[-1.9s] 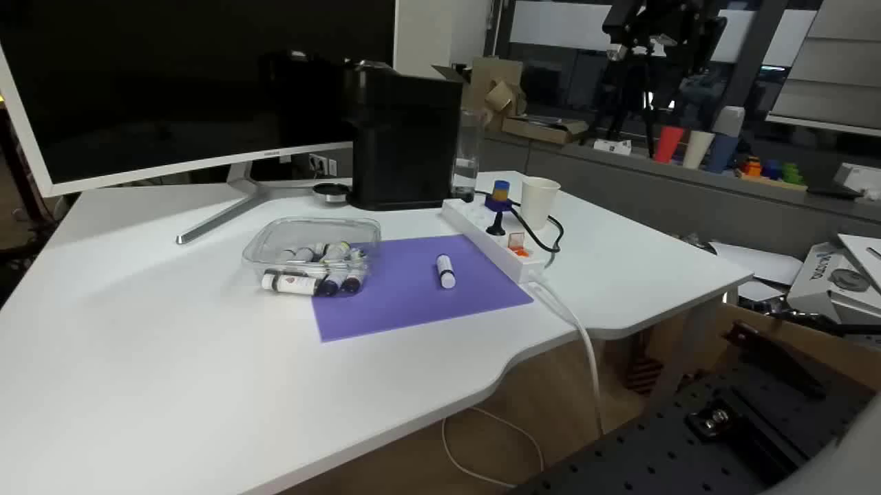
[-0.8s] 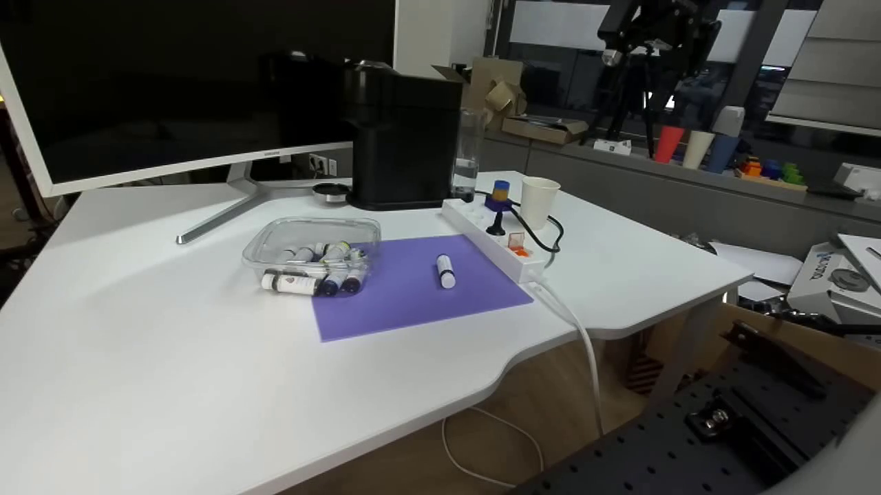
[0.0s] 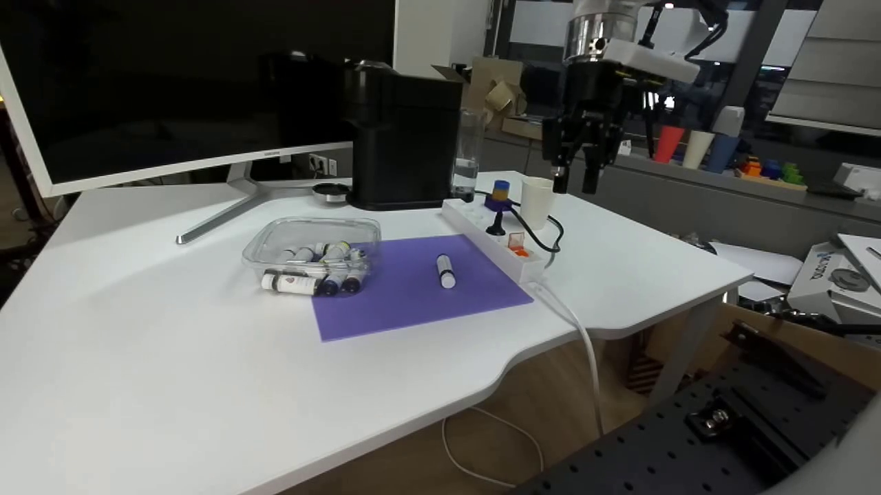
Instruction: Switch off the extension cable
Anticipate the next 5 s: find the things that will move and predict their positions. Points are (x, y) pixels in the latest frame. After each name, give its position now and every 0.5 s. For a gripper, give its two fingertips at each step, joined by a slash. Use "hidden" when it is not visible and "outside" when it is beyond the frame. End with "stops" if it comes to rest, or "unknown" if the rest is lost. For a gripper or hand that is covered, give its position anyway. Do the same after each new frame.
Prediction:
white power strip: (491, 239) (491, 239) (491, 239) (491, 239) (491, 239) (491, 240) (494, 241) (503, 242) (526, 246) stops
gripper: (587, 191)/(561, 191) (549, 212)/(545, 213) (535, 222)/(535, 222) (521, 232)/(521, 232) (522, 242)/(521, 242) (522, 251)/(522, 252) (520, 251)/(520, 251) (534, 255)/(533, 255) (559, 260)/(559, 260) (555, 259)/(555, 259) (562, 257)/(562, 257)

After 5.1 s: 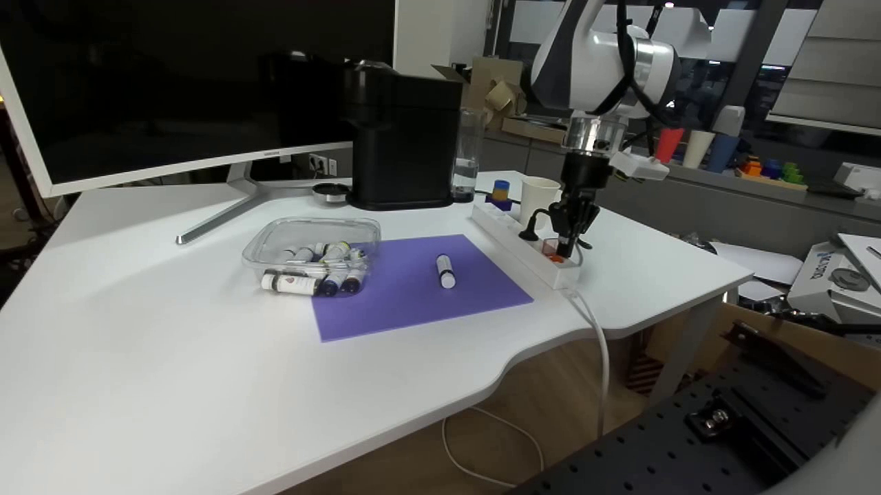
gripper: (564, 254)/(564, 254) (556, 251)/(555, 251) (542, 239)/(541, 239) (550, 241)/(550, 242) (547, 249)/(547, 249) (533, 250)/(533, 250) (536, 250)/(535, 250) (536, 250)/(536, 250) (539, 249)/(539, 249) (548, 250)/(548, 250) (553, 252)/(553, 252)

